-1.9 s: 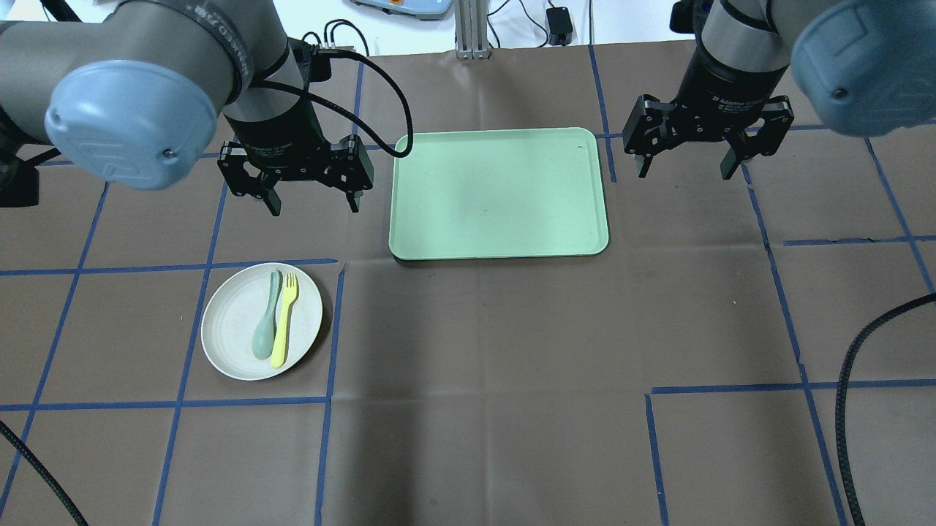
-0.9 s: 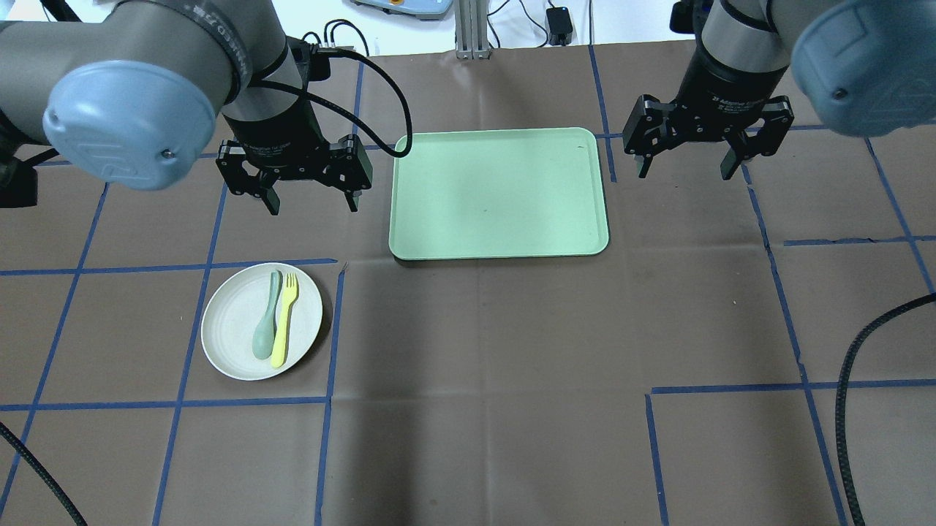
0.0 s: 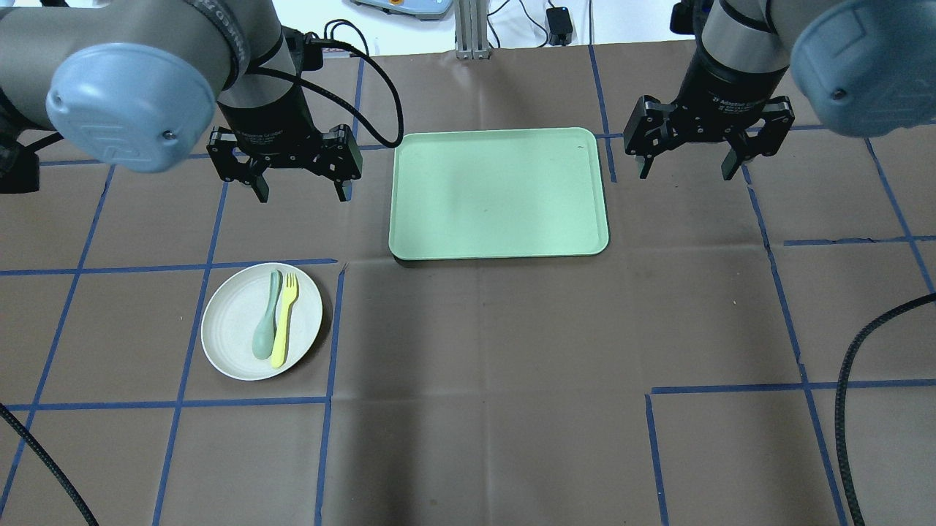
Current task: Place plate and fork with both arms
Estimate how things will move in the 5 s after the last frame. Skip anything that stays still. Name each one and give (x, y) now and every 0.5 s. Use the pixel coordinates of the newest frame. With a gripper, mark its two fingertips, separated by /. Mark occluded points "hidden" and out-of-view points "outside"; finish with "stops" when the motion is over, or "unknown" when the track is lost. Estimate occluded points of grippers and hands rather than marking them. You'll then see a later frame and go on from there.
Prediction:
white round plate: (262, 321) (262, 321) (262, 321) (262, 321) (262, 321) (262, 321) (262, 321) (262, 321) (266, 319) (280, 309) (319, 280)
yellow plastic fork: (284, 319) (284, 319) (284, 319) (284, 319) (284, 319) (284, 319) (284, 319) (284, 319) (287, 317) (300, 306) (338, 276)
pale green spoon: (266, 319) (266, 319) (266, 319) (266, 319) (266, 319) (266, 319) (266, 319) (267, 319) (270, 317) (284, 306) (321, 278)
robot's left gripper: (268, 197)/(340, 195) (265, 198)/(336, 194) (251, 214)/(318, 215) (202, 249)/(264, 254) (185, 282)/(237, 288) (186, 304)/(233, 305) (192, 303)/(235, 303) (204, 314)/(227, 313) (217, 316)/(223, 315) (222, 309)/(223, 309) (262, 283)/(264, 283)

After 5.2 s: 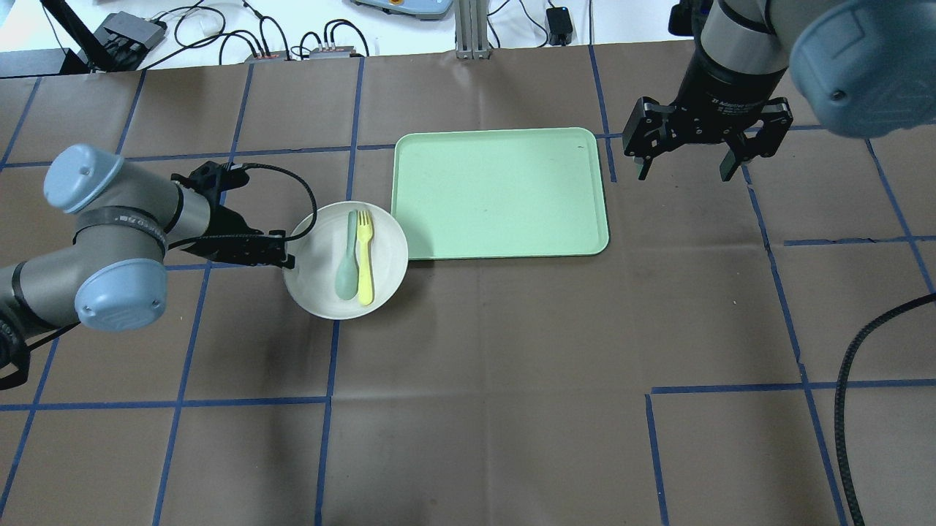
white round plate: (345, 260) (430, 212) (473, 199) (485, 194) (485, 191) stops
yellow plastic fork: (364, 257) (447, 209) (487, 198) (498, 193) stops
pale green spoon: (348, 259) (429, 213) (471, 201) (482, 194) stops
robot's left gripper: (289, 264)/(290, 264) (374, 211)/(376, 211) (426, 195)/(428, 195) (431, 190)/(433, 190) (430, 185)/(431, 184) (430, 182)/(433, 181) (411, 179)/(447, 172) (341, 195)/(398, 189) (251, 243)/(327, 243) (236, 258)/(314, 257) (231, 260)/(310, 258)
robot's right gripper: (644, 173)/(720, 174) (644, 173)/(720, 174) (644, 172)/(720, 174) (644, 172)/(720, 174) (644, 173)/(720, 174) (644, 172)/(720, 174) (644, 172)/(720, 174) (644, 172)/(720, 174) (645, 165)/(722, 167) (625, 143)/(701, 147) (542, 109)/(610, 112)

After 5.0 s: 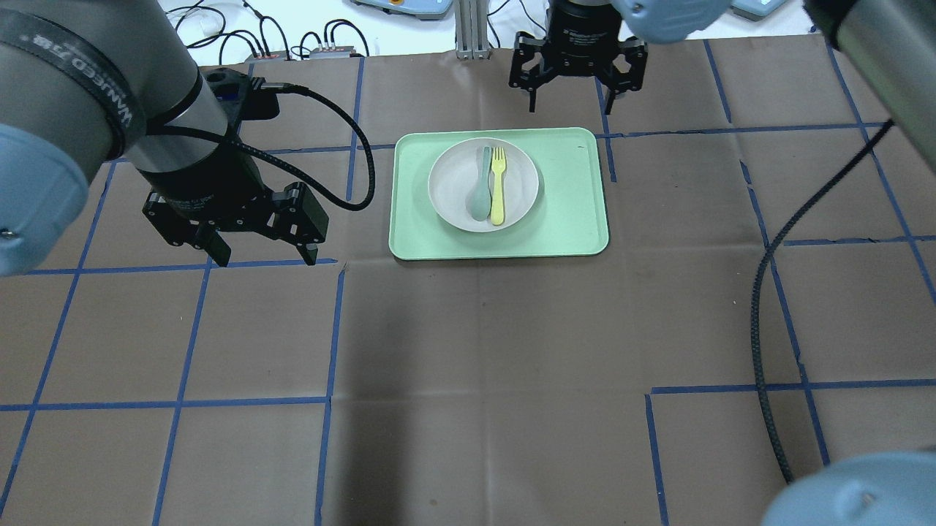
robot's right gripper: (536, 107)/(604, 110) (471, 117)/(531, 117) (476, 152)/(531, 147) (478, 169)/(527, 167) (486, 175)/(520, 174) (494, 178)/(521, 177) (492, 181)/(518, 180) (492, 186)/(518, 184) (491, 189)/(517, 188) stops

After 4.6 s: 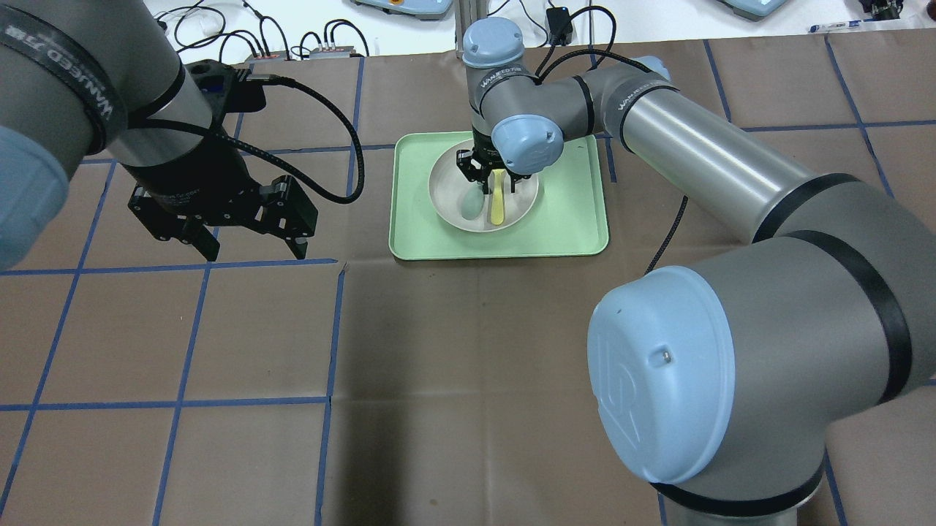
yellow plastic fork: (497, 186) (497, 180) (497, 174) (502, 164) (521, 149) (550, 152) (564, 167) (578, 181) stops
robot's right gripper: (492, 188)/(513, 187) (495, 188)/(510, 188) (498, 185)/(507, 185) (495, 163)/(504, 163) (524, 151)/(533, 151) (579, 159)/(589, 159) (577, 178)/(585, 178) (572, 183)/(582, 183) (563, 170)/(605, 168) (598, 145)/(656, 138) (646, 158)/(717, 149)

